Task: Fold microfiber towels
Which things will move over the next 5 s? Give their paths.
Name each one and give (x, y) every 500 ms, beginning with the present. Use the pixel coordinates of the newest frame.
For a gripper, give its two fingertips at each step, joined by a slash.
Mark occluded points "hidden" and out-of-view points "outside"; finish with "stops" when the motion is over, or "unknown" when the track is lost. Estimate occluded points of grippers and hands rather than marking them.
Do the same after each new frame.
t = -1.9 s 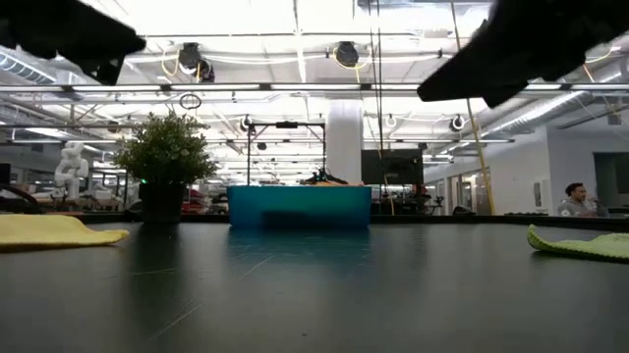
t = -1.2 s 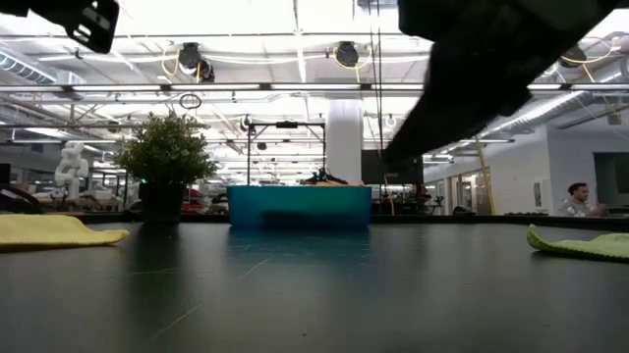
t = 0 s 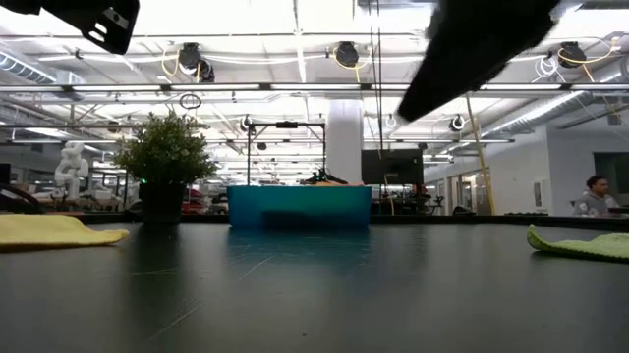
green microfiber towel: (590, 246) (590, 246) (590, 246) (590, 246) (574, 239) (517, 223) (403, 204) stops
left gripper: outside outside outside (149, 0)/(145, 3) (158, 5)/(154, 11) (179, 34)/(176, 43) (216, 101)/(212, 110) (243, 95)/(236, 117) (270, 88)/(261, 123) (298, 87)/(283, 128) (315, 104)/(295, 125)
right gripper: (397, 113)/(407, 121) (502, 150)/(517, 155) outside outside outside (460, 214)/(467, 219) (319, 133)/(323, 138) (319, 128)/(323, 135) stops

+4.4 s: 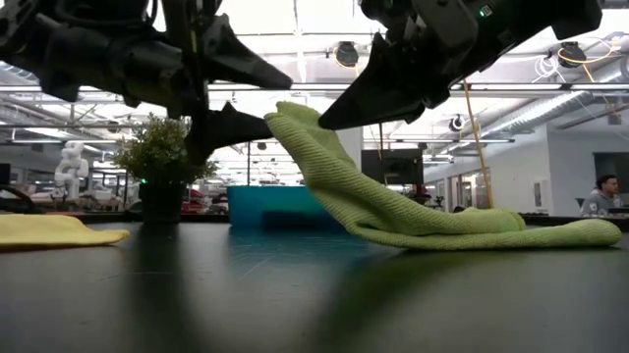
left gripper: (292, 83)/(280, 128) (320, 100)/(297, 125) (293, 120)/(290, 127) (292, 110)/(284, 137) (291, 100)/(278, 146) (294, 99)/(279, 147) (298, 104)/(284, 141) (295, 91)/(284, 122) (266, 66)/(267, 100) (254, 119)/(249, 126) (260, 79)/(250, 97)

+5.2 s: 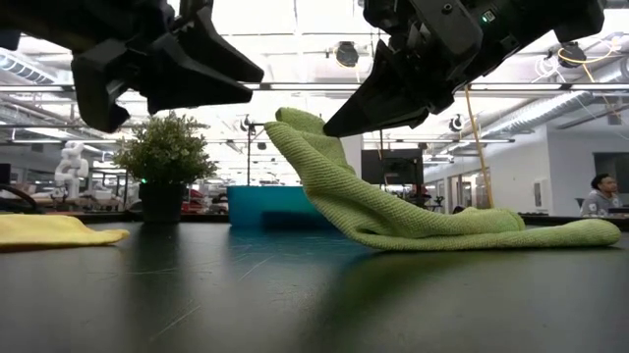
green microfiber towel: (398, 204) (398, 204) (398, 204) (387, 210) (378, 216) (382, 216) (403, 219) (393, 220) (369, 211) (364, 205) (360, 201)
left gripper: (263, 76)/(252, 96) (280, 115)/(279, 152) (298, 106)/(287, 129) (286, 128)/(279, 143) (277, 146)/(273, 154) (275, 145)/(271, 154) (276, 145)/(272, 154) (261, 177)/(255, 183) (264, 146)/(253, 170) (293, 129)/(283, 153) (319, 118)/(309, 143)
right gripper: (323, 128)/(328, 135) (321, 126)/(326, 133) (322, 128)/(327, 135) (352, 145)/(359, 152) (380, 168)/(391, 175) (399, 207)/(418, 214) (424, 210)/(441, 215) (408, 198)/(421, 203) (377, 181)/(385, 187) (375, 167)/(383, 174) (374, 156)/(380, 163)

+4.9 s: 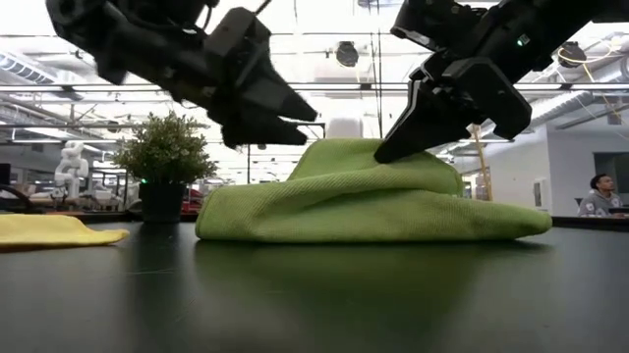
green microfiber towel: (360, 201) (360, 201) (354, 197) (354, 197) (354, 196) (355, 197) (356, 198) (356, 198) (344, 190) (302, 169) (247, 168)
left gripper: (316, 116)/(307, 140) (329, 128)/(316, 156) (335, 132)/(314, 155) (336, 128)/(329, 136) (339, 114)/(335, 122) (333, 124)/(327, 136) (325, 140)/(315, 157) (333, 134)/(322, 147) (323, 98)/(319, 105) (259, 27)/(255, 35) (172, 6)/(167, 17)
right gripper: (374, 156)/(380, 163) (374, 156)/(380, 163) (365, 148)/(371, 154) (365, 148)/(371, 154) (365, 149)/(372, 155) (366, 150)/(373, 156) (367, 151)/(374, 157) (368, 151)/(374, 157) (372, 150)/(378, 156) (377, 131)/(386, 141) (383, 157)/(390, 166)

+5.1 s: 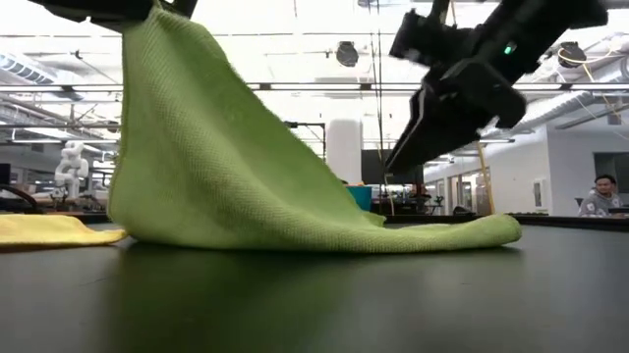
green microfiber towel: (236, 169) (232, 171) (232, 171) (232, 171) (231, 171) (226, 172) (236, 176) (256, 180) (237, 178) (226, 176) (226, 176)
left gripper: (156, 4)/(150, 16) (159, 11)/(153, 22) (159, 11)/(153, 22) (159, 11)/(153, 22) (159, 11)/(153, 22) (163, 13)/(157, 24) (168, 17)/(162, 28) stops
right gripper: (384, 166)/(391, 175) (378, 199)/(384, 207) (373, 212)/(379, 222) (373, 218)/(378, 226) (372, 216)/(377, 225) (368, 215)/(368, 226) (363, 199)/(363, 208) (363, 173)/(368, 179) (358, 198)/(363, 205) (352, 205)/(357, 212) (355, 206)/(365, 214)

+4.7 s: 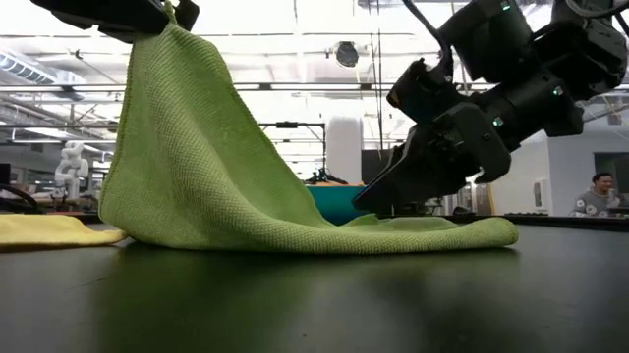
green microfiber towel: (226, 176) (226, 176) (226, 176) (226, 176) (250, 180) (302, 167) (309, 120) (326, 131) (321, 139) (316, 147) (317, 202)
left gripper: (169, 19)/(163, 29) (169, 19)/(163, 29) (170, 19)/(164, 29) (170, 19)/(164, 29) (190, 30)/(184, 40) (225, 29)/(221, 37) outside (218, 25)/(214, 33) (183, 60)/(178, 69) (148, 94)/(143, 106) (194, 134)/(190, 141)
right gripper: (351, 200)/(357, 208) (357, 209)/(371, 218) (361, 219)/(370, 228) (362, 220)/(369, 228) (358, 166)/(364, 173) (391, 67)/(395, 74) (430, 0)/(434, 5) outside outside (499, 29)/(503, 42) (452, 118)/(457, 125)

